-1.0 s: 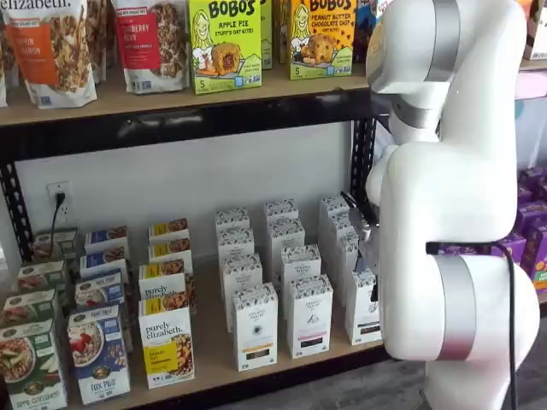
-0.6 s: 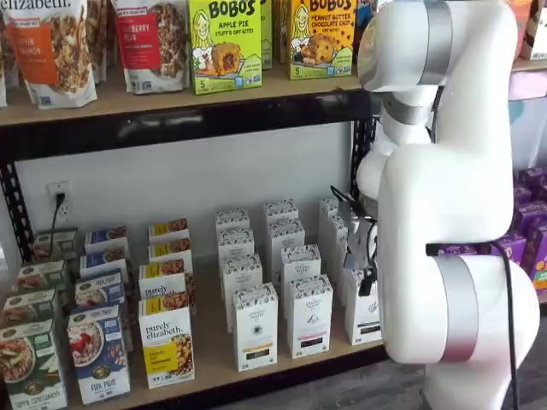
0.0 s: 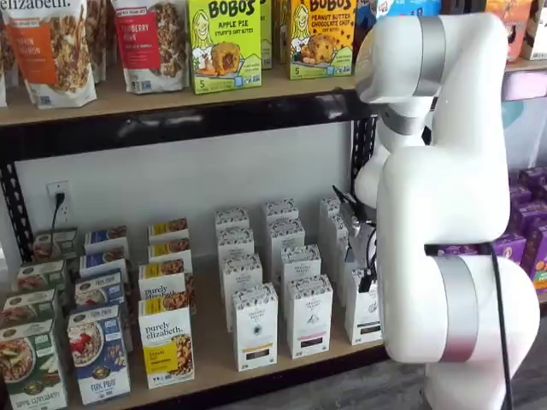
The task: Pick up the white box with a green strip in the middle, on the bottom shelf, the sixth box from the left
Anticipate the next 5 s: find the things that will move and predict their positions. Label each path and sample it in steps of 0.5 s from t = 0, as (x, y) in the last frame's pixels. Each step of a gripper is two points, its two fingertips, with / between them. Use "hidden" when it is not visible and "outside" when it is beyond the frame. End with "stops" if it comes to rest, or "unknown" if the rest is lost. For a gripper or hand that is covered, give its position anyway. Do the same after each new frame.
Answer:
white box with green strip: (366, 306) (366, 306) (366, 306) (366, 306) (366, 306) (366, 306) (366, 306) (366, 308) (368, 312) (369, 322) (371, 334)
robot gripper: (363, 292)/(391, 287) (363, 291)/(391, 287) (366, 295)/(392, 290) (366, 298)/(392, 293) (366, 301)/(392, 296) (365, 301)/(391, 296) (364, 299)/(389, 294) (365, 300)/(389, 295) (366, 303)/(390, 298) (366, 313)/(392, 307) (367, 322)/(393, 317)

